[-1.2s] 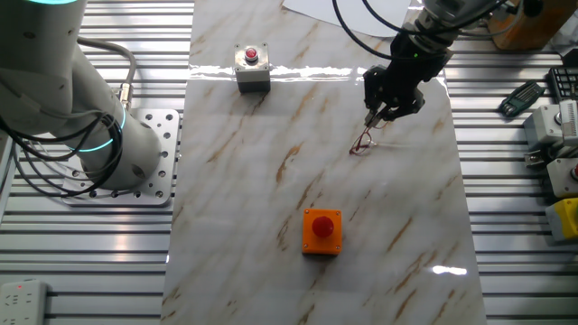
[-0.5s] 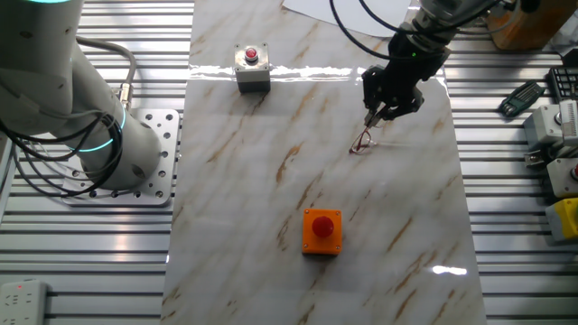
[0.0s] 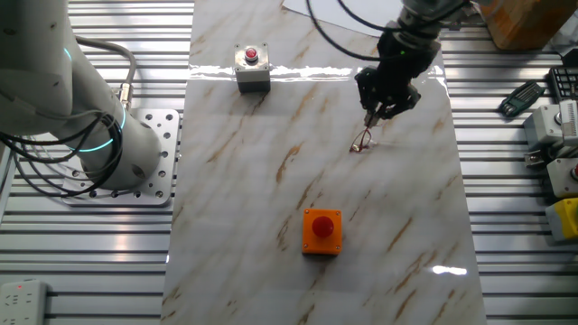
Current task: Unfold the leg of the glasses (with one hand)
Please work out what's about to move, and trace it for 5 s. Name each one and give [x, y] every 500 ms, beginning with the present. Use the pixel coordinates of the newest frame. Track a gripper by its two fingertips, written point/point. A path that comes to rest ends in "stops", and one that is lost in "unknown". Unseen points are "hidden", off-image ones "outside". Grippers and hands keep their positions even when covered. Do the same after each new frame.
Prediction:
red-framed glasses: [368, 132] [371, 132] [371, 132] [371, 131] [372, 130] [373, 128] [374, 126] stops
gripper: [370, 125]/[370, 125] [371, 125]/[371, 125] [371, 125]/[371, 125] [372, 121]/[373, 121] [372, 120]/[372, 120] [373, 117]/[374, 117] [374, 114]/[375, 114] [374, 113]/[374, 113] [375, 110]/[375, 110] stops

